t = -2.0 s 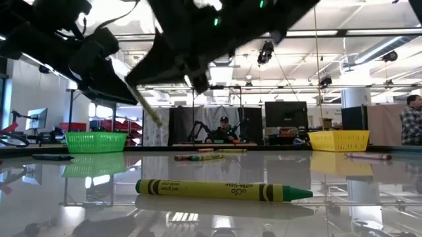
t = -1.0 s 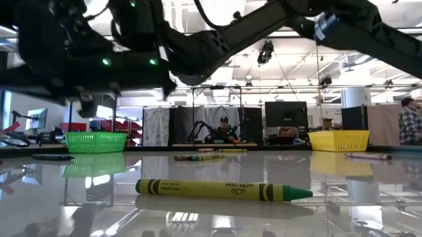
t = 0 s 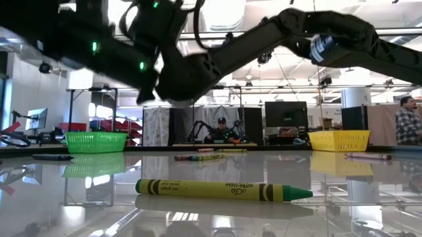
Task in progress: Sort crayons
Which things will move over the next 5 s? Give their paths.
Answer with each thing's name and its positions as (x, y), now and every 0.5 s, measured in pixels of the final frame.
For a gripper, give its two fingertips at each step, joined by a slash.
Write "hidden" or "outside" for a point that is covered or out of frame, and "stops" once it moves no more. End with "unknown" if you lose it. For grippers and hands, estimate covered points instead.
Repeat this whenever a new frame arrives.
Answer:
yellow crayon: hidden (23, 32) (84, 46) (85, 45) (79, 47) (55, 44) (10, 35) hidden hidden hidden hidden
robot's left gripper: (80, 22)/(70, 5) (71, 46)/(62, 31) (83, 50)/(71, 37) (93, 56)/(81, 42) (90, 51)/(89, 49) (65, 54)/(65, 53) outside outside outside outside (90, 52)/(77, 51)
robot's right gripper: outside (44, 1)/(44, 1) (92, 19)/(92, 19) (93, 18)/(93, 18) (91, 23)/(91, 24) (96, 85)/(105, 92) (169, 73)/(176, 78) (193, 62)/(200, 68) (228, 76)/(232, 79) (232, 81)/(233, 85) (192, 128)/(198, 128)

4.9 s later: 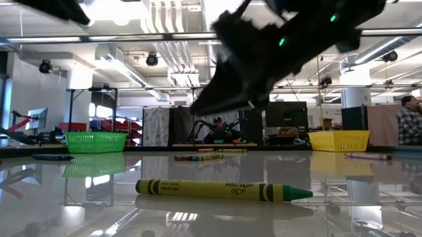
green crayon: (223, 190) (223, 190) (223, 190) (218, 189) (205, 182) (235, 148) (277, 100) (323, 101) hidden hidden hidden
robot's left gripper: (89, 26)/(75, 23) (96, 91)/(90, 90) (113, 97)/(108, 97) (141, 121)/(141, 122) (152, 116)/(152, 117) (145, 116)/(145, 116) (141, 101)/(141, 99) (147, 113)/(147, 112) (158, 126)/(158, 126) (145, 119)/(147, 119) (94, 112)/(94, 113)
robot's right gripper: (192, 115)/(197, 118) (205, 141)/(209, 136) (215, 124)/(217, 132) (185, 117)/(187, 135) (212, 218)/(209, 204) (230, 127)/(230, 127) (284, 97)/(284, 97) (323, 100)/(323, 100) (325, 112)/(330, 109) (318, 117)/(325, 114) (283, 118)/(289, 118)

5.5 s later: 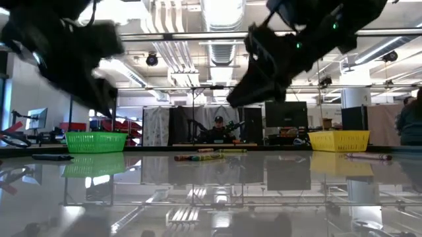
blue crayon: (53, 157) (53, 157) (53, 157) (47, 157) (20, 159) stops
robot's left gripper: (112, 113)/(104, 105) (112, 102)/(113, 102) (89, 134)/(89, 136) (69, 159)/(71, 162) (72, 140)/(72, 144) (124, 55)/(120, 46) outside (97, 116)/(99, 115) (60, 146)/(62, 148) (43, 143)/(38, 144) outside
robot's right gripper: (226, 98)/(230, 103) (247, 74)/(253, 74) (256, 91)/(261, 90) (257, 92)/(262, 91) (258, 93)/(262, 92) (222, 42)/(223, 45) (234, 29)/(234, 32) (234, 78)/(235, 79) (229, 118)/(230, 118) (231, 97)/(232, 98) (240, 105)/(241, 106)

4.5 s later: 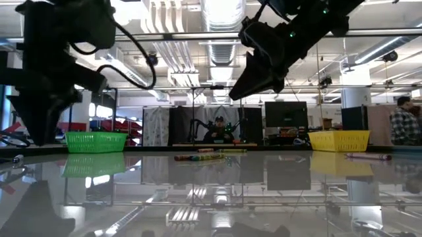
blue crayon: (18, 159) (18, 159) (18, 159) (22, 159) (26, 159) (42, 159) (99, 158) (145, 156) (177, 155) (183, 154) (184, 154)
robot's left gripper: (43, 143)/(38, 144) outside outside (22, 150)/(7, 157) (35, 150)/(21, 159) (52, 149)/(37, 158) (83, 151)/(70, 159) (90, 152)/(77, 160) (151, 138)/(154, 141) (200, 148)/(211, 145) (203, 156)/(213, 159)
robot's right gripper: (231, 97)/(232, 98) (240, 105)/(241, 106) (240, 104)/(240, 105) (239, 104)/(240, 105) (240, 104)/(240, 105) (240, 104)/(241, 104) (247, 108)/(248, 109) (256, 101)/(256, 102) (273, 72)/(273, 73) (286, 69)/(286, 70) (294, 81)/(294, 82)

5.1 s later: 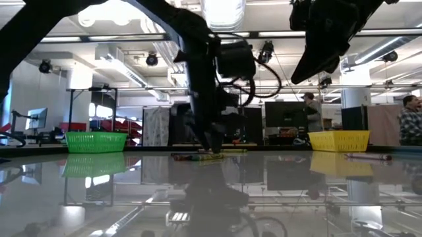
blue crayon: (185, 154) (185, 154) (181, 154) (172, 153) (165, 153) (164, 153) (166, 153) (153, 131) (114, 120) hidden hidden
robot's left gripper: (208, 147)/(216, 150) (214, 136)/(215, 137) (196, 155)/(196, 157) (202, 150)/(203, 152) (174, 147)/(180, 150) (166, 148)/(173, 152) (159, 160)/(160, 161) (153, 126)/(154, 126) (114, 119)/(116, 120) (115, 118)/(124, 119) (162, 114)/(166, 110)

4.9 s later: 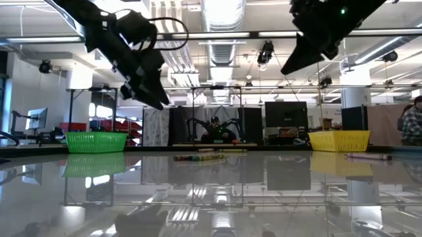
robot's left gripper: (162, 109)/(167, 105) (91, 130)/(91, 129) (34, 138)/(26, 138) outside outside (2, 134)/(1, 135) outside outside outside outside outside
robot's right gripper: (284, 74)/(285, 75) (286, 82)/(287, 83) (282, 78)/(283, 79) (282, 79)/(283, 80) (281, 78)/(282, 79) (281, 78)/(282, 79) (281, 78)/(282, 79) (280, 77)/(281, 78) (278, 74)/(279, 75) stops

